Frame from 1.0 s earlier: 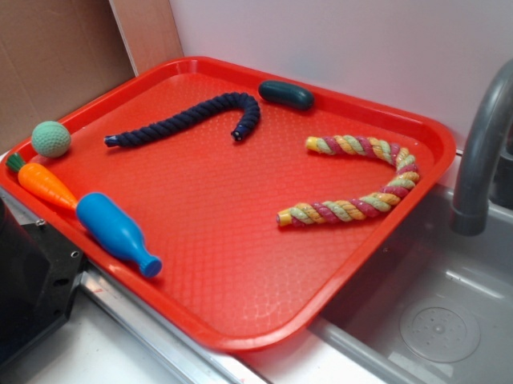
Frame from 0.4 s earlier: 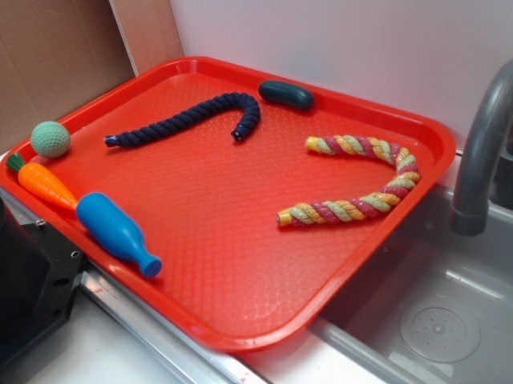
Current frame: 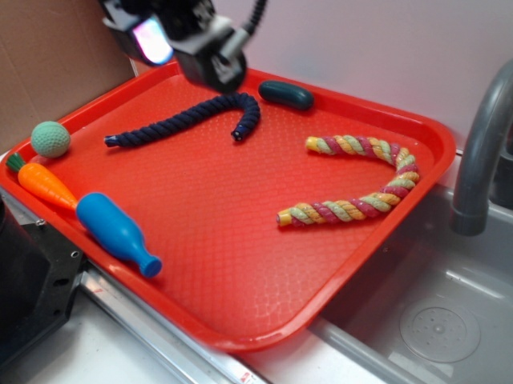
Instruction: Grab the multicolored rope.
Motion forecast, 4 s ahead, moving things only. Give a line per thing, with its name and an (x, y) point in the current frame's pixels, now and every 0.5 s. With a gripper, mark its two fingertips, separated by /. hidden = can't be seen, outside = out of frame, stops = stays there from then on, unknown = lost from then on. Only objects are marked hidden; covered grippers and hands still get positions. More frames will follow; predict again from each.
multicolored rope: (365, 183) (365, 183) (365, 183) (365, 183) (363, 184) (362, 185) (362, 178) (362, 166) (298, 114)
black robot gripper: (226, 85)/(144, 56) (308, 162)/(239, 116) (337, 221)/(292, 160) (340, 244)/(311, 186) (330, 248)/(305, 194) (324, 252)/(298, 198) (306, 238)/(289, 206) (297, 218)/(286, 199) (228, 112)/(216, 96)

